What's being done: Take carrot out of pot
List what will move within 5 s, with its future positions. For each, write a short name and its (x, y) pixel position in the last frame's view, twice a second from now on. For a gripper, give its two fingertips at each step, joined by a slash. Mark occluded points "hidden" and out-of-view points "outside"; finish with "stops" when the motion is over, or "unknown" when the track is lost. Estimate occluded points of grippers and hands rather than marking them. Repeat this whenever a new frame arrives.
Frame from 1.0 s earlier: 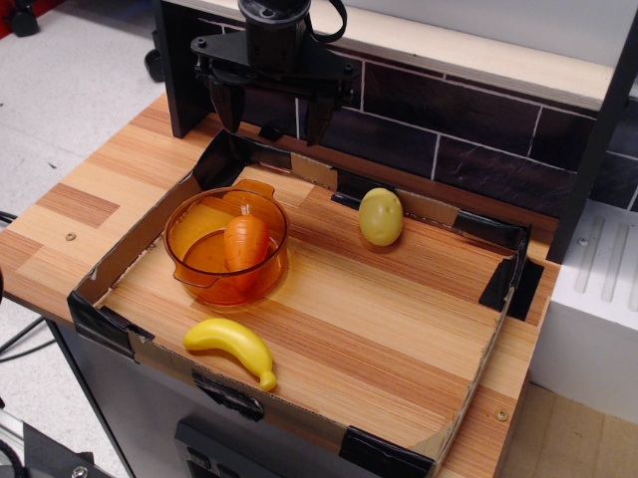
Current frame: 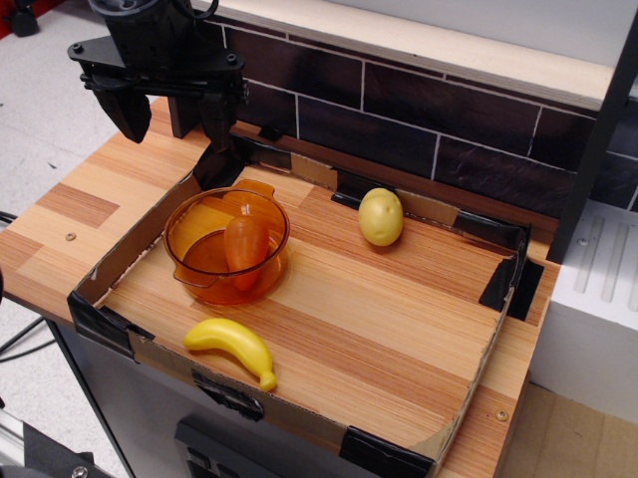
orange toy carrot: (245, 249) (245, 249) (245, 249) (244, 248) (237, 243) (228, 244) (205, 204) (210, 163) (311, 240) (332, 315) (344, 361)
black robot gripper: (138, 142)/(219, 152) (154, 186)/(235, 193) (175, 224)/(257, 229) (186, 237)/(265, 242) (187, 249)/(266, 251) (189, 256)/(256, 257) (173, 221)/(235, 224) (179, 185)/(243, 184) (274, 258)/(343, 266) (295, 328)/(362, 342) (306, 369)/(372, 386)

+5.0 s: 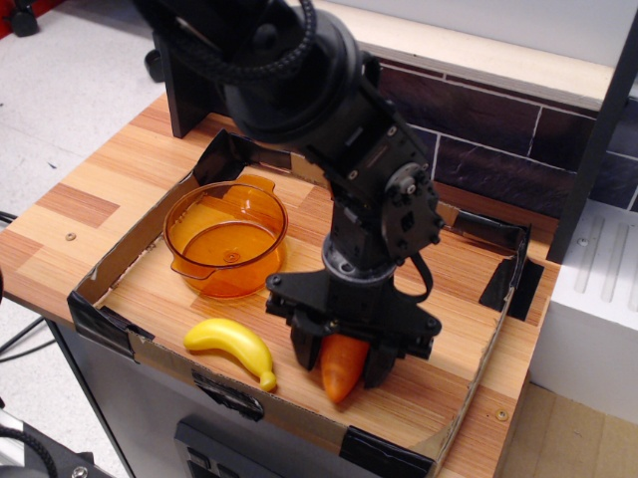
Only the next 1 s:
black robot gripper: (306, 369)/(372, 386) (291, 317)/(382, 334) (289, 220)/(393, 223)

